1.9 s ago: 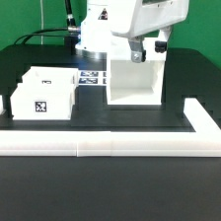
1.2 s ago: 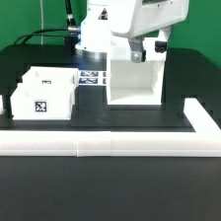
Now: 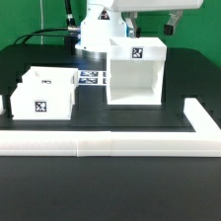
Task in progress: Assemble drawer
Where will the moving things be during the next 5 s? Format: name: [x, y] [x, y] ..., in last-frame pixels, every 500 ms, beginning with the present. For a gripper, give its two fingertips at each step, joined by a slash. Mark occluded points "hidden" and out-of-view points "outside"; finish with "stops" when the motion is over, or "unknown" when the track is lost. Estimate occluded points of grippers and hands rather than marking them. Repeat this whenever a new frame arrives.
white drawer housing: [135, 70] [135, 70] [135, 70] [135, 70] [134, 70] [134, 70] [134, 73] [140, 85] [140, 92] [139, 96] [142, 94]
gripper: [137, 36]/[165, 34] [146, 42]/[176, 41] [146, 44]/[176, 43] [143, 50]/[173, 49] [153, 49]/[164, 49] [158, 49]/[159, 49] [157, 51]/[159, 51] [167, 64]/[169, 63] [167, 72]/[169, 72] [170, 71]/[172, 71] [177, 73]/[179, 73]

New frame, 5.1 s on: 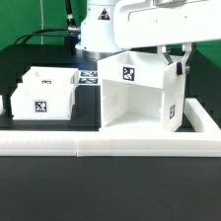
white drawer housing: [142, 93] [151, 92] [159, 93] [166, 94] [171, 96] [173, 97] stops
gripper: [176, 73]/[179, 73] [181, 70]/[183, 70] [176, 71]/[177, 71] [182, 72]/[184, 72] [190, 80]/[192, 80] [188, 81]/[196, 81] [185, 78]/[204, 79] [171, 56]/[199, 53] [160, 52]/[196, 47] [125, 50]/[166, 45] [120, 51]/[161, 45]

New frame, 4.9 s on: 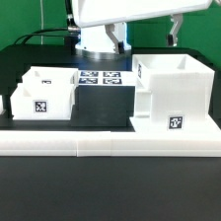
white drawer tray with knob: [43, 101] [43, 101] [43, 101] [43, 101] [43, 101] [43, 101] [43, 101] [45, 101] [47, 100] [54, 96] [56, 96]
gripper: [124, 52]/[166, 46] [68, 51]/[106, 47] [59, 53]/[97, 50] [56, 69]/[91, 65] [59, 93]/[92, 91] [57, 103]/[90, 102] [62, 104]/[84, 104] [72, 104]/[74, 104] [72, 104]/[74, 104] [80, 96]/[83, 96] [79, 96]/[81, 96]

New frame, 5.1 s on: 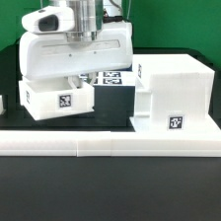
white drawer tray with knob: [56, 97] [72, 106] [76, 107] [89, 109] [92, 113] [96, 116] [101, 119] [104, 119] [97, 119] [95, 119] [103, 120]
gripper: [79, 97]/[81, 97] [86, 102]/[88, 102] [84, 103]/[85, 102] [86, 103]/[86, 102] [88, 107]/[89, 106] [93, 110]/[94, 109] [97, 112]/[97, 111] [101, 112]/[101, 111] [93, 112]/[94, 111] [93, 113]/[94, 112] [101, 114]/[101, 113]

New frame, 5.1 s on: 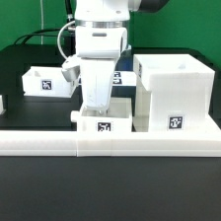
white drawer housing: [172, 97] [175, 97] stops
white drawer tray with knob: [105, 121] [112, 121] [115, 121] [114, 121] [116, 120] [116, 120] [121, 120] [124, 120] stops
gripper: [101, 114]/[101, 113] [106, 115]/[106, 114] [107, 115]/[107, 114] [107, 115]/[107, 114] [108, 113]/[108, 112] [108, 112]/[108, 111] [112, 112]/[112, 111] [112, 113]/[112, 112] [114, 113]/[114, 112] [118, 114]/[118, 113] [119, 114]/[119, 113]

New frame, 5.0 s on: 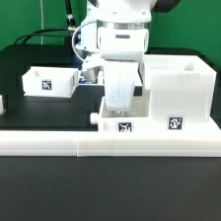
white drawer tray with knob: [125, 121] [125, 121] [125, 121] [125, 121] [126, 121] [130, 120] [132, 119] [135, 120] [143, 121] stops
gripper: [119, 114]/[119, 113] [117, 108]/[118, 98] [93, 94]/[94, 80] [79, 97]/[81, 82] [84, 118]/[78, 102] [90, 121]/[83, 105] [90, 124]/[85, 106] [95, 121]/[89, 103] [110, 123]/[105, 104] [109, 124]/[104, 105] [92, 121]/[89, 102]

